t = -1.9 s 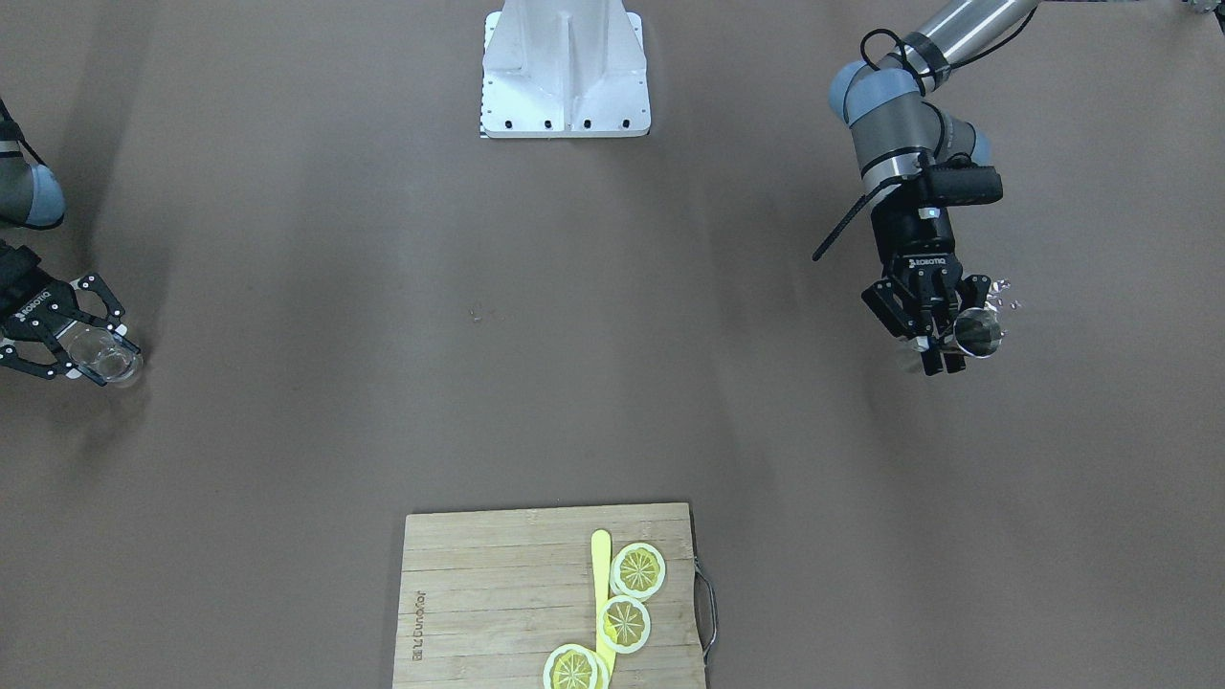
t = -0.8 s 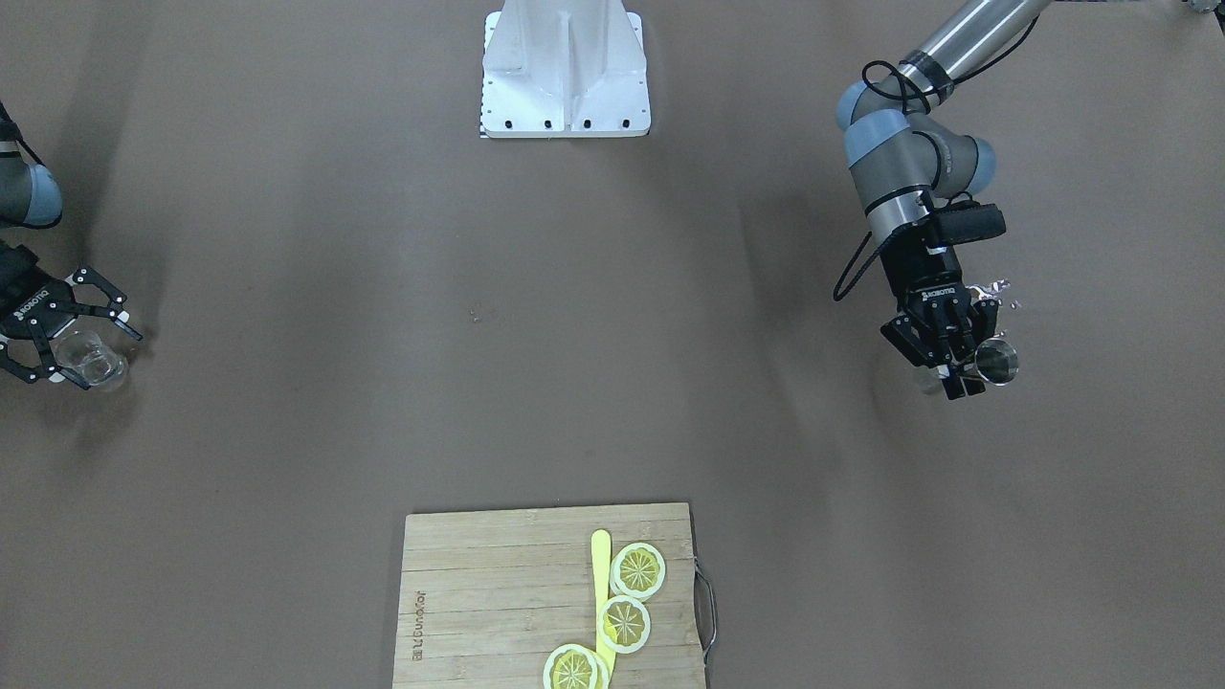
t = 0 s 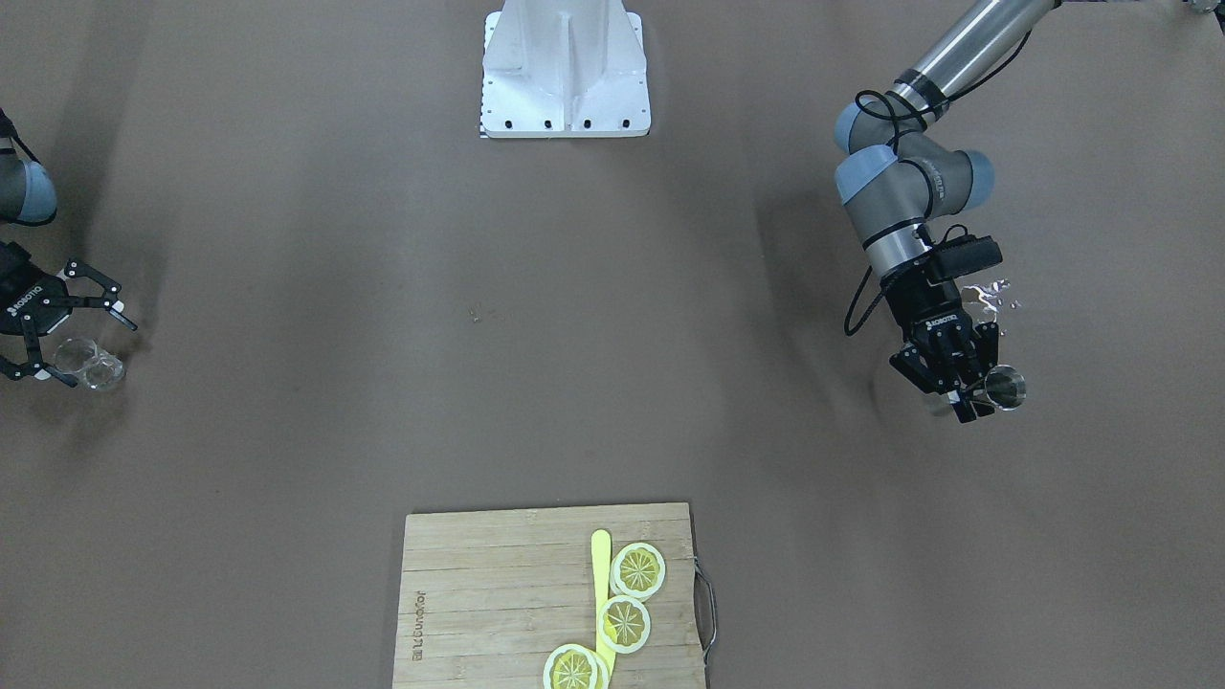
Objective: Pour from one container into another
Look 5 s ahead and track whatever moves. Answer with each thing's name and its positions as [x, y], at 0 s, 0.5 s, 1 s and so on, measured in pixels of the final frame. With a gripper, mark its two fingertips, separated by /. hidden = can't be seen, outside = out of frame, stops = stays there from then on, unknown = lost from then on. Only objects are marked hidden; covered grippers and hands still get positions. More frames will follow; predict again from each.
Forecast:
metal jigger: [982, 394] [993, 410] [1003, 425] [1002, 428] [1001, 431] [1001, 433] [994, 433] [978, 433] stops
robot's left gripper: [984, 414]/[970, 419] [998, 432]/[984, 438] [1009, 443]/[996, 450] [1008, 448]/[996, 455] [1007, 449]/[994, 456] [1006, 450]/[994, 457] [1013, 444]/[984, 460] [1014, 443]/[981, 461] [1011, 443]/[977, 462] [1014, 441]/[972, 463] [1024, 430]/[970, 459]
robot's right gripper: [146, 327]/[91, 377] [102, 317]/[45, 367] [37, 301]/outside [11, 259]/outside outside outside outside outside outside outside outside

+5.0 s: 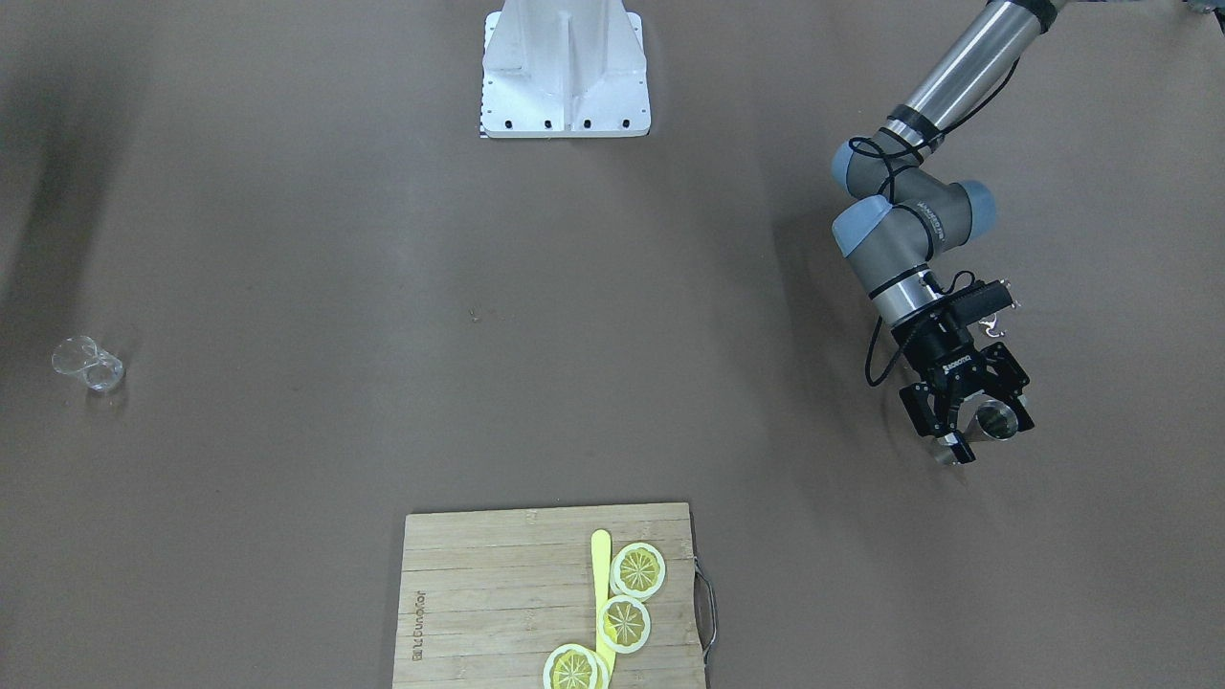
robot's left gripper: [1024, 430]/[970, 459] [1032, 423]/[975, 454] [1057, 404]/[996, 435] [1080, 396]/[1010, 429] [1067, 391]/[985, 418] [1032, 384]/[942, 401] [986, 383]/[897, 379] [1015, 386]/[925, 362] [1058, 376]/[970, 340] [1116, 365]/[1023, 332] [1175, 353]/[1079, 331]

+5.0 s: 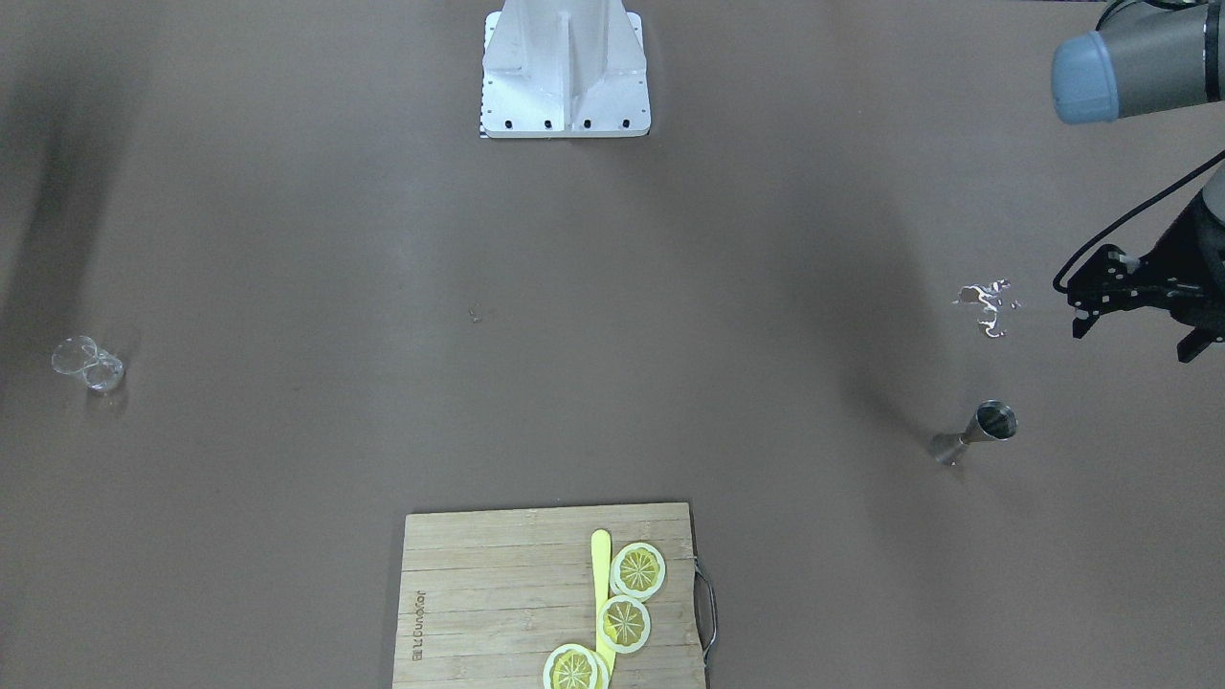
robot's left gripper: [1174, 354]/[1078, 331] [1208, 330]/[1121, 314] outside/[1151, 290] outside/[1203, 260] outside stops

